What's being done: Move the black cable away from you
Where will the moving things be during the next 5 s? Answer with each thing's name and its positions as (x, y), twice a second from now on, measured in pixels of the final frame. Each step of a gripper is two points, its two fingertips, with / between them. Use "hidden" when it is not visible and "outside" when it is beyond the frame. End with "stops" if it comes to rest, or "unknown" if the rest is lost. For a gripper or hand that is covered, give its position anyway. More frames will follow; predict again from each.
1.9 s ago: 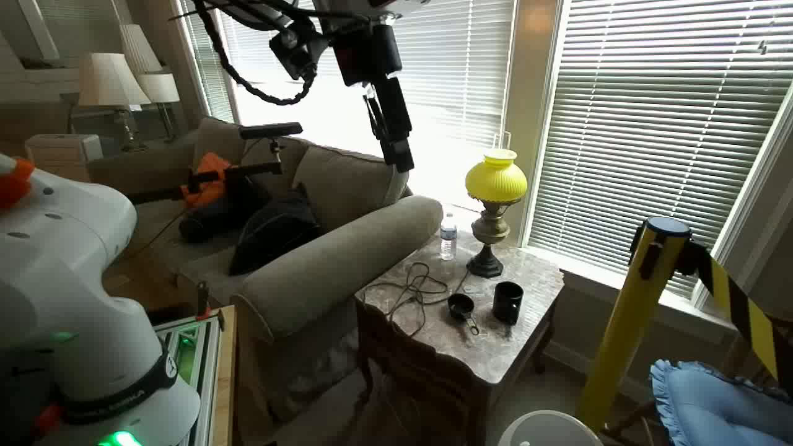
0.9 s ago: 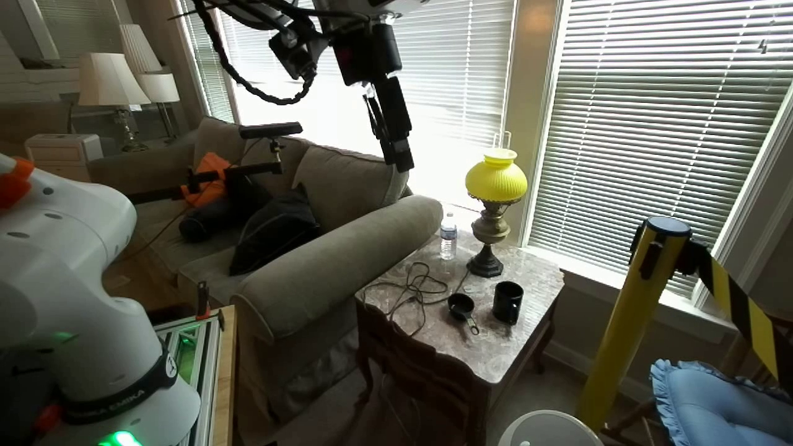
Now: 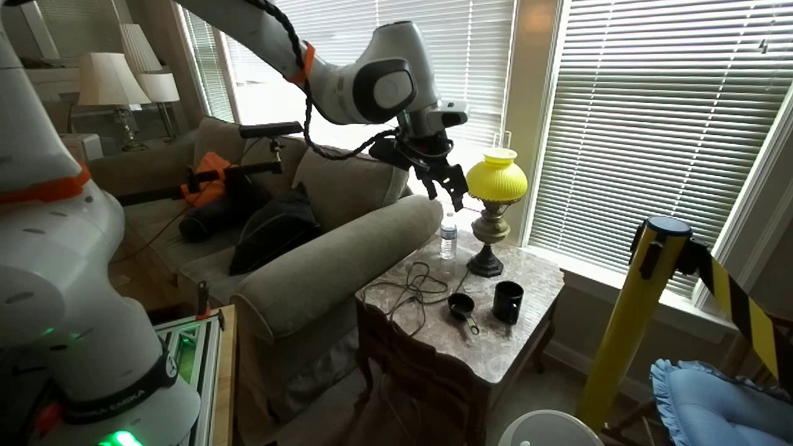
gripper: (459, 211)/(435, 201) (450, 244)/(426, 233) (428, 253)/(403, 244) (418, 261)/(394, 252) (411, 263)/(389, 252) (403, 289)/(383, 275) (403, 299)/(384, 286) (408, 301)/(391, 288) (406, 304)/(397, 297) (405, 302)/(403, 301) (414, 289)/(413, 289)

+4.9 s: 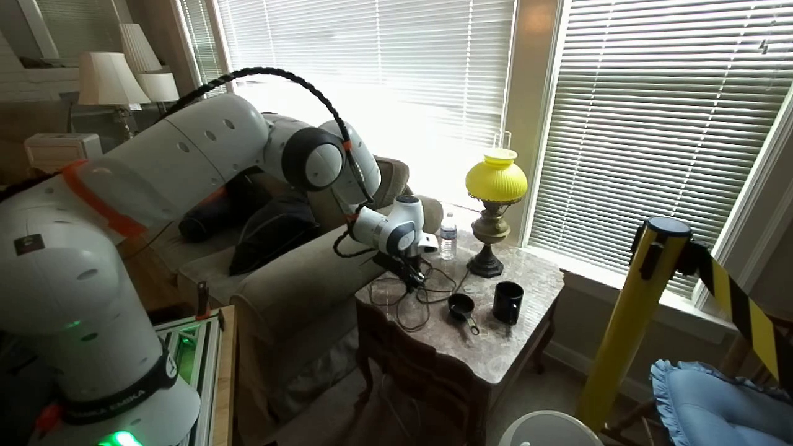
black cable: (416, 291) (431, 278) (437, 270) (437, 272) (435, 276) (434, 276) (436, 275) stops
gripper: (411, 292)/(409, 292) (437, 271)/(435, 271) (442, 261)/(441, 260) (439, 262)/(437, 261) (435, 269)/(433, 268) (431, 268)/(430, 267) (433, 261)/(432, 260) (435, 263)/(434, 261) (436, 263)/(435, 261) (445, 269)/(445, 267) (446, 265)/(446, 263)

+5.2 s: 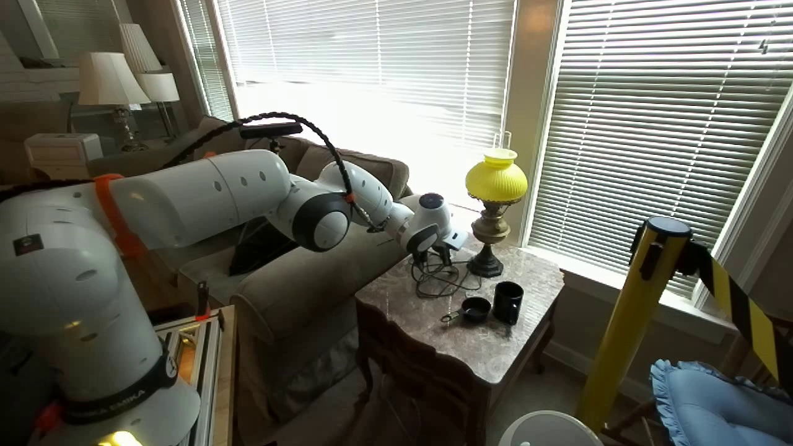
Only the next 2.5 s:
gripper: (447, 266)/(445, 260) (453, 263)/(447, 246) (458, 264)/(449, 245) (454, 258)/(443, 240) (450, 260)/(438, 242) (451, 261)/(436, 241)

